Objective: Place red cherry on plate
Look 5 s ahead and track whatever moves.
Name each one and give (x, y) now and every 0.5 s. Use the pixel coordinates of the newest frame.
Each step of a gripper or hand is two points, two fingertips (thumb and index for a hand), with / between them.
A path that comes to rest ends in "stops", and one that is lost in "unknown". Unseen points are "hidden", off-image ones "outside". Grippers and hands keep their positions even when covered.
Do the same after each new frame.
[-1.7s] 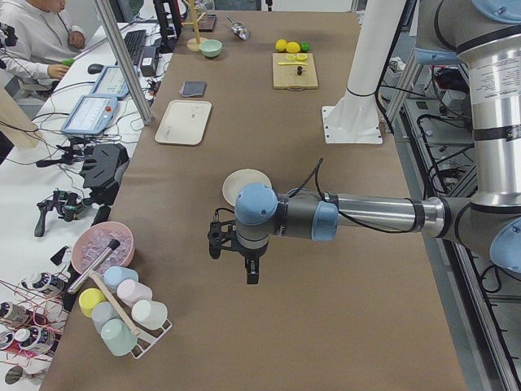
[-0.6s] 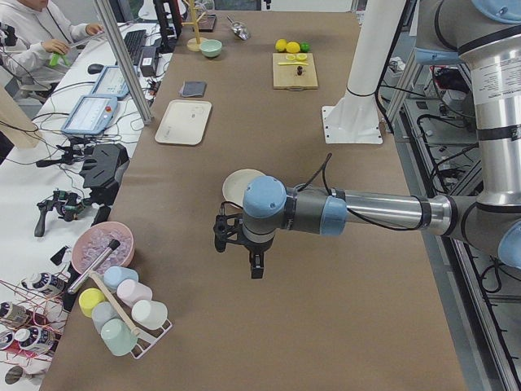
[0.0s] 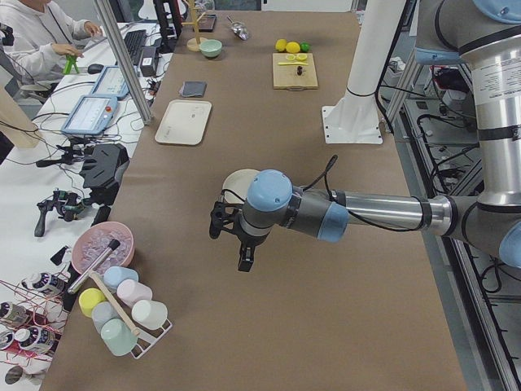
cream round plate: (247, 188) (247, 188) (247, 188) (247, 188) (247, 188) (247, 188) (244, 176) (241, 161) (238, 147) (243, 136) (249, 126)
hand on the left: (75, 52)/(82, 54) (77, 42)/(83, 42) (79, 32)/(83, 30) (72, 15)/(75, 12) (63, 3)/(66, 0) (65, 4)/(68, 0) (65, 4)/(68, 0) (65, 4)/(68, 0) (64, 3)/(68, 0) (71, 20)/(76, 18) (78, 38)/(84, 38)
robot's left gripper: (241, 265)/(245, 235) (224, 261)/(232, 232) (222, 262)/(232, 233) (234, 237)/(240, 210) (240, 222)/(242, 201) (242, 221)/(244, 204) (244, 214)/(245, 208) (244, 199)/(244, 198) (238, 160)/(238, 160) (249, 135)/(249, 134) (254, 135)/(254, 132)
robot's right gripper: (266, 4)/outside outside (254, 1)/outside (253, 29)/(250, 22) (255, 43)/(253, 36) stops

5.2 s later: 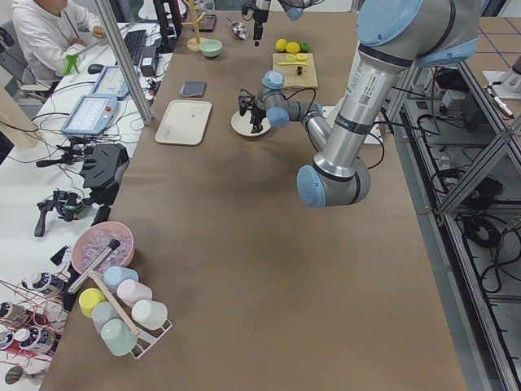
dark red cherry pair: (300, 70) (300, 70) (300, 70) (300, 70) (300, 70) (300, 70) (300, 70) (300, 70) (300, 70) (299, 70) (289, 74)
robot's left gripper: (252, 134)/(251, 125) (236, 140)/(235, 123) (212, 178)/(216, 158) (207, 216)/(215, 192) stops
robot's right gripper: (258, 47)/(256, 41) (270, 50)/(270, 44) (282, 55)/(282, 49) (292, 68)/(292, 61) (298, 73)/(298, 64) (299, 74)/(299, 66) (300, 75)/(299, 67) (299, 76)/(299, 69) (299, 76)/(299, 70) (297, 76)/(297, 71) (290, 76)/(290, 72)

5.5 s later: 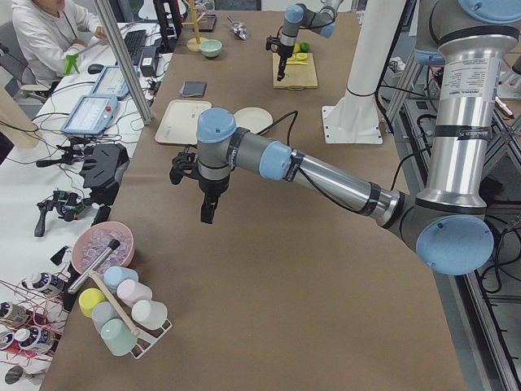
dark red cherry pair: (280, 77) (269, 94) (259, 111) (256, 117) stops
hand on the left: (81, 45)/(87, 45) (81, 45)/(87, 45) (81, 45)/(87, 45) (81, 45)/(87, 45) (81, 44)/(87, 45) (81, 44)/(87, 45) (81, 45)/(87, 45) (79, 47)/(85, 46) (73, 52)/(79, 50) (69, 57)/(73, 53) (71, 62)/(76, 58)
hand on the right: (98, 33)/(103, 37) (98, 33)/(103, 37) (98, 33)/(103, 37) (97, 32)/(102, 37) (96, 32)/(102, 37) (95, 32)/(100, 37) (92, 33)/(97, 38) (86, 37)/(91, 41) (77, 45)/(82, 48) (69, 52)/(74, 54) (74, 57)/(79, 60)
robot's left gripper: (209, 222)/(217, 198) (209, 225)/(217, 200) (209, 228)/(217, 203) (213, 234)/(220, 209) (230, 254)/(233, 227) (247, 271)/(249, 241) (256, 277)/(257, 247) stops
robot's right gripper: (279, 82)/(280, 77) (268, 97)/(269, 92) (256, 113)/(258, 106) (252, 116)/(254, 106) (247, 93)/(248, 82) (242, 53)/(240, 44) (246, 18)/(242, 10) (266, 8)/(263, 0) (270, 8)/(268, 1) stops

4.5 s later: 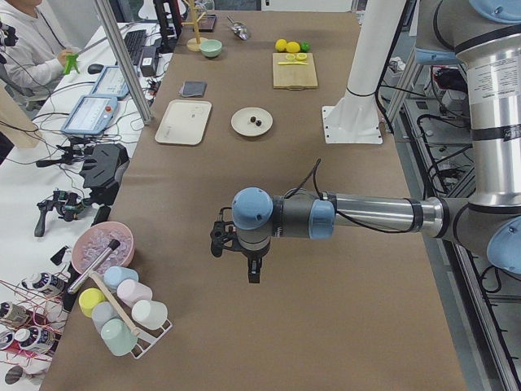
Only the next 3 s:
hand on the right: (68, 52)/(74, 54) (74, 57)/(79, 60) stops

